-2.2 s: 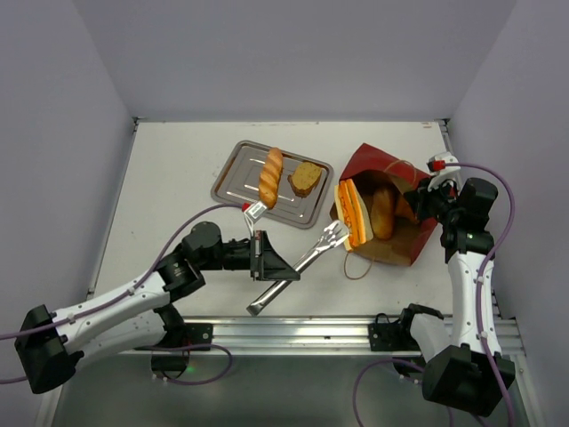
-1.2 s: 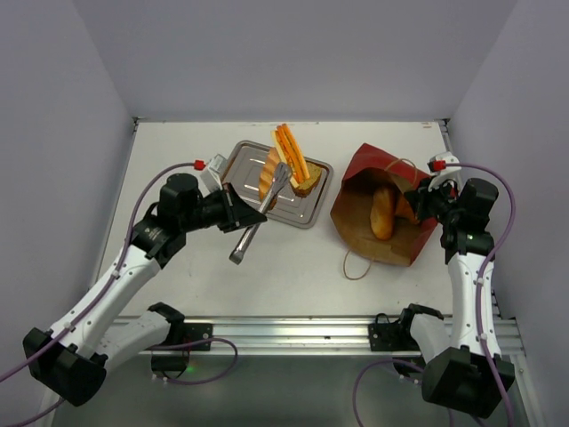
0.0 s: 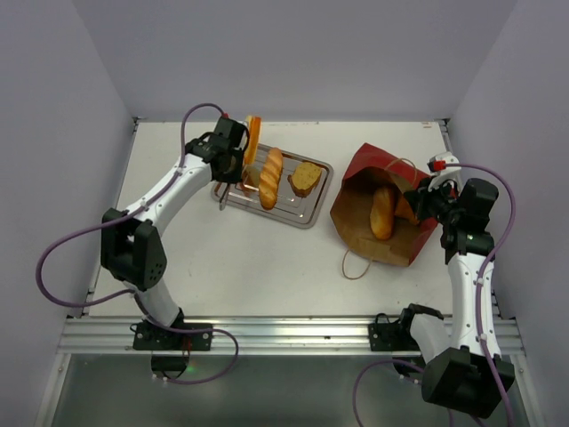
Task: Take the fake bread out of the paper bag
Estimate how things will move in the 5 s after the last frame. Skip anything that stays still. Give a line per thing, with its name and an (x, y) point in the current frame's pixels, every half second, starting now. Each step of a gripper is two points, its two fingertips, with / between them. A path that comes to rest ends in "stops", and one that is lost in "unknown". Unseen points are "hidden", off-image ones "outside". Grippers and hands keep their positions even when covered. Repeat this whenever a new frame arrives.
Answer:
triangular sandwich: (251, 141) (255, 152) stops
metal tongs: (233, 178) (237, 183) (242, 186) (240, 178) (240, 171) (248, 182) (277, 220) (314, 248) (340, 242) (350, 230) (350, 224)
robot's left gripper: (233, 180)/(234, 180) (236, 186)/(236, 186) (237, 189)/(244, 191) (238, 182)/(246, 184) (239, 178)/(247, 180) (247, 179)/(254, 181) (272, 225)/(277, 226) (314, 257)/(319, 258) (341, 246)/(347, 246) (352, 233)/(360, 232) (345, 229)/(355, 228)

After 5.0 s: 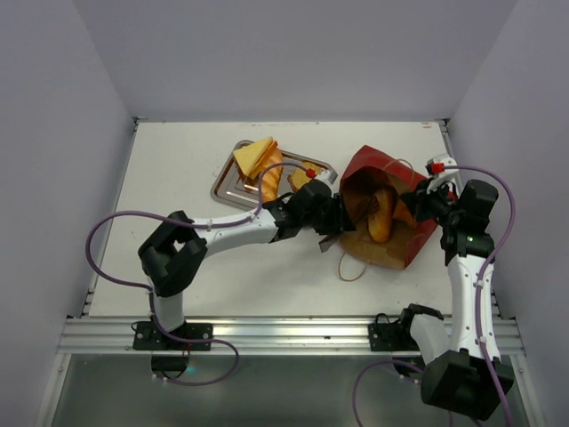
smooth oblong bread roll: (380, 215) (381, 215) (381, 215) (381, 216) (381, 216) (380, 216) (377, 217) (373, 219) (372, 221) (366, 221) (366, 221)
metal tongs: (350, 224) (350, 231) (355, 231) (355, 232) (354, 232) (353, 233) (349, 234) (343, 233) (339, 231) (331, 235) (327, 235)
robot's left gripper: (345, 229)/(355, 228) (345, 237)/(355, 236) (351, 237)/(360, 235) (351, 239)/(361, 236) (350, 239)/(360, 237) (352, 240)/(359, 239) (348, 238)/(353, 237) (343, 239)/(348, 238) (344, 232)/(348, 232) (331, 239)/(334, 239) (325, 239)/(331, 241)

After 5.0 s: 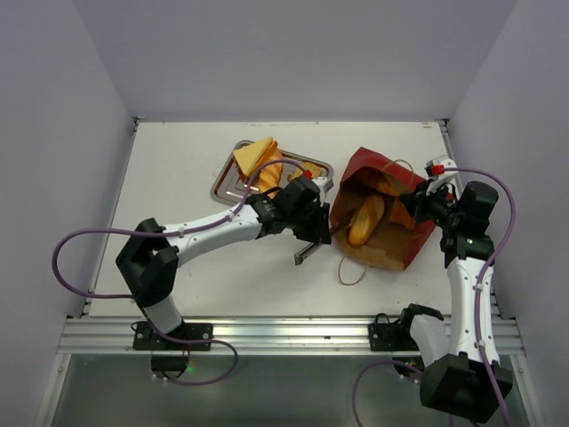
smooth oblong bread roll: (366, 221) (364, 220) (365, 221) (365, 221) (365, 219) (365, 217) (366, 220) (367, 227) (367, 232) (350, 227) (333, 205)
metal tongs: (327, 236) (329, 233) (331, 234) (331, 233) (330, 234) (329, 234) (327, 236) (321, 244) (310, 252) (286, 254) (269, 240)
robot's left gripper: (324, 240)/(331, 242) (324, 236)/(333, 238) (324, 237)/(334, 239) (324, 236)/(334, 238) (330, 240)/(331, 240) (328, 239)/(329, 239) (329, 241)/(329, 241) (324, 248)/(324, 248) (312, 258)/(312, 258) (285, 260)/(285, 260) (271, 248)/(271, 248)

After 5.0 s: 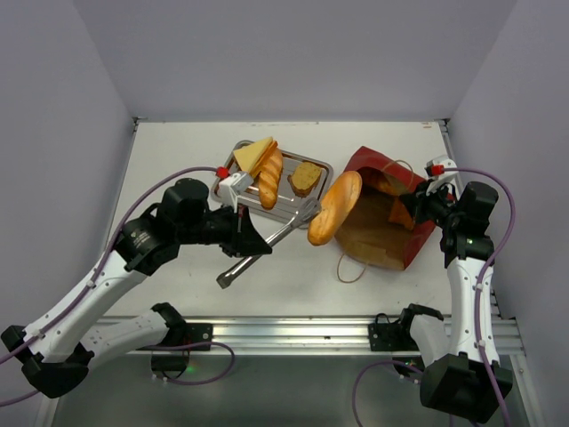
smooth oblong bread roll: (334, 208) (318, 177) (308, 176) (300, 184) (297, 186) (298, 187) (297, 188) (294, 188) (290, 188) stops
metal tongs: (269, 242) (263, 218) (263, 211) (264, 210) (263, 211) (262, 211) (260, 209) (258, 208) (257, 201) (261, 215) (300, 252)
robot's left gripper: (271, 249)/(272, 249) (264, 225)/(264, 225) (267, 209)/(268, 209) (267, 213)/(267, 213) (263, 216)/(265, 216) (261, 215)/(268, 216) (259, 212)/(267, 213) (255, 210)/(264, 211) (254, 202)/(263, 203) (260, 213)/(264, 214) (298, 270)/(301, 270)

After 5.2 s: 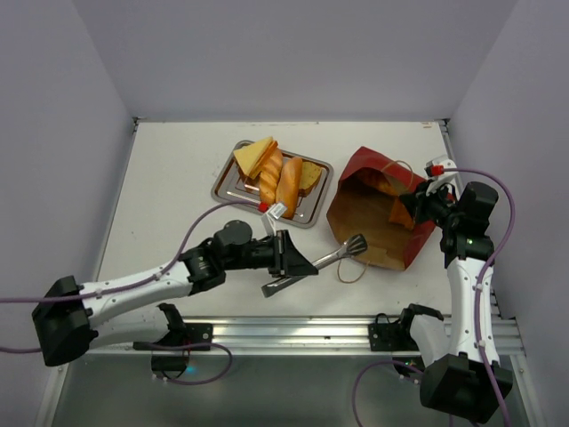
large braided loaf: (385, 183) (385, 183) (385, 183) (385, 183) (385, 183) (386, 183) (387, 182) (385, 185) (383, 189) (380, 197) (375, 211)
metal tongs: (316, 265) (347, 239) (356, 230) (361, 224) (365, 220) (369, 216) (372, 212) (365, 215) (358, 219) (351, 228) (336, 245)
robot's left gripper: (315, 270)/(317, 270) (350, 244)/(354, 238) (361, 233)/(364, 225) (367, 230)/(369, 220) (371, 228)/(373, 218) (373, 224)/(374, 214) (378, 219)/(378, 208) (378, 212)/(378, 212) (362, 220)/(362, 220) (356, 230)/(356, 229) (344, 246)/(344, 246)

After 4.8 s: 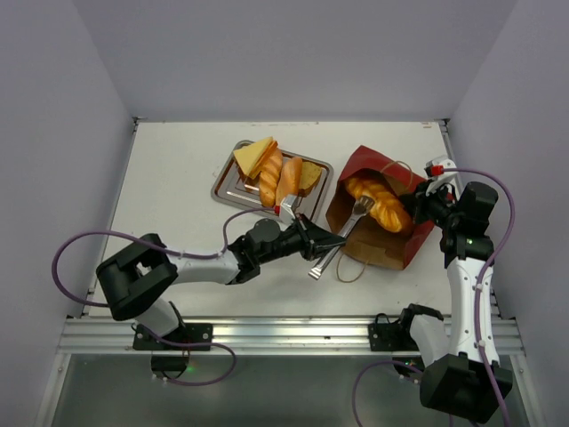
large braided loaf: (378, 203) (369, 229) (342, 229) (309, 178) (264, 156) (247, 170) (242, 184) (244, 188) stops
metal tongs: (341, 238) (323, 263) (290, 272) (276, 230) (254, 205) (242, 211) (239, 218) stops
robot's left gripper: (345, 241)/(345, 241) (329, 268)/(329, 268) (284, 287)/(284, 287) (279, 234)/(279, 234) (254, 213)/(254, 213) (242, 210)/(242, 209) (242, 217)/(242, 217) (245, 220)/(244, 220) (244, 218)/(244, 217) (245, 219)/(245, 218) (245, 224)/(244, 221)

